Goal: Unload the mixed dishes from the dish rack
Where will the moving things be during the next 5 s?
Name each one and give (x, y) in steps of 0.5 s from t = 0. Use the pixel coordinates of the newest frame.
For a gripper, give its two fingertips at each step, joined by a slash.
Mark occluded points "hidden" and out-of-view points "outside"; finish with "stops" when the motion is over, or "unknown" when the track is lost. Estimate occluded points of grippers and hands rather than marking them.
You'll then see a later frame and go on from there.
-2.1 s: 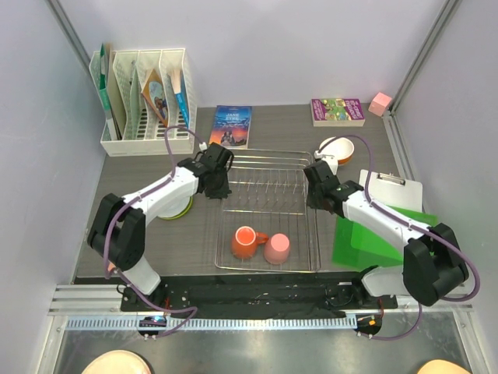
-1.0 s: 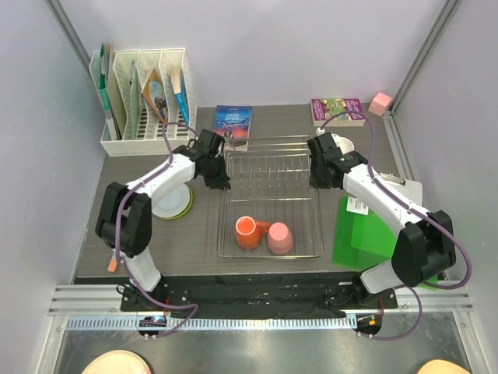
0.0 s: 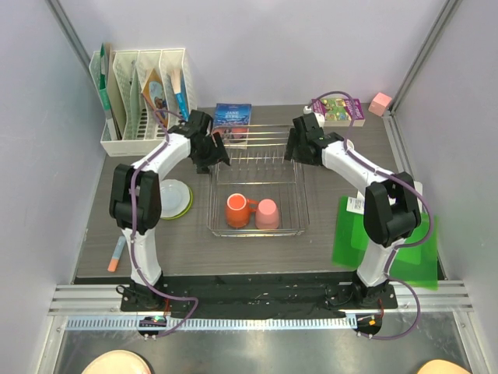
pink cup: (267, 214) (267, 214) (267, 214) (267, 214) (265, 214) (269, 207) (273, 182) (267, 159) (256, 161) (237, 156) (173, 159)
robot's left gripper: (212, 172)/(229, 164) (202, 154)/(225, 142) (209, 168)/(235, 162) (203, 172)/(228, 165) (205, 176)/(230, 170) (206, 177)/(231, 171) (209, 178)/(233, 170) (233, 169)/(243, 162) (244, 161)/(246, 159) (245, 160)/(246, 160) (166, 140)/(167, 140)
robot's right gripper: (289, 158)/(306, 161) (289, 142)/(312, 148) (260, 198)/(281, 190) (261, 204)/(283, 195) (259, 214)/(278, 206) (264, 211)/(282, 204) (273, 176)/(292, 173) (270, 154)/(276, 158) (262, 157)/(265, 162) (261, 159)/(267, 166) (294, 163)/(315, 173)

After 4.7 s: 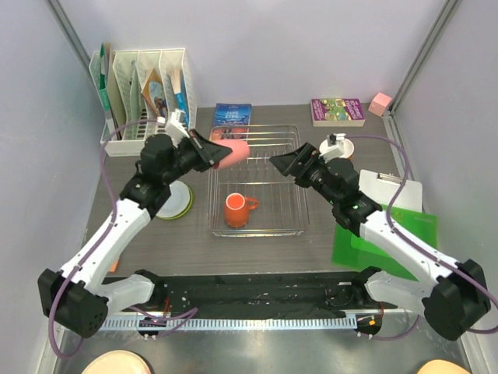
pink cup: (230, 153) (142, 162) (126, 185) (131, 187) stops
orange mug: (237, 210) (237, 210) (237, 210) (237, 210) (237, 210) (237, 210) (237, 210) (236, 210) (237, 210) (245, 199) (255, 163)
robot's left gripper: (229, 149)/(229, 149) (146, 153)/(146, 153) (131, 176)/(131, 175) (131, 181)/(138, 172) (125, 165)/(142, 142) (187, 178)/(213, 168) (223, 188)/(249, 197) (223, 196)/(248, 206) (226, 205)/(246, 213) (231, 192)/(252, 201) (247, 172)/(263, 172)
robot's right gripper: (272, 158)/(287, 166) (296, 167)/(317, 177) (294, 179)/(315, 188) (291, 181)/(312, 189) (289, 181)/(311, 188) (287, 190)/(308, 195) (285, 192)/(306, 195) (285, 192)/(306, 195) (287, 188)/(308, 191) (293, 185)/(314, 188) (305, 179)/(325, 182)

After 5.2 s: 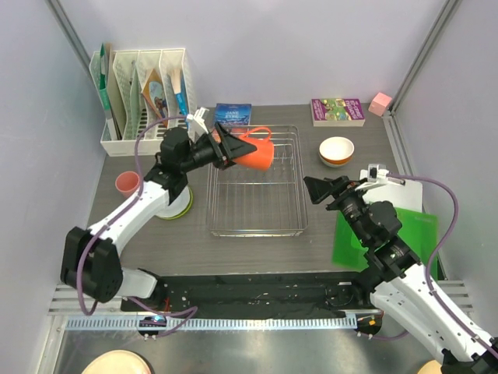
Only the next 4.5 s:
orange mug: (254, 150) (261, 148) (267, 154) (264, 152) (296, 151) (322, 162) (334, 174) (324, 181) stops
robot's left gripper: (248, 156)/(256, 148) (263, 151)/(259, 142) (269, 159)/(264, 150) (268, 158)/(263, 146) (259, 157)/(260, 142) (217, 173)/(232, 152) (200, 188)/(215, 165) (199, 195)/(214, 171) (200, 199)/(215, 176) (199, 197)/(216, 176)
robot's right gripper: (305, 177)/(323, 179) (290, 172)/(305, 172) (277, 158)/(291, 157) (273, 153)/(274, 153) (305, 158)/(307, 158) (339, 164)/(341, 165) (347, 179)/(349, 180) (334, 187)/(336, 188) (326, 184)/(335, 189) (326, 163)/(341, 172)

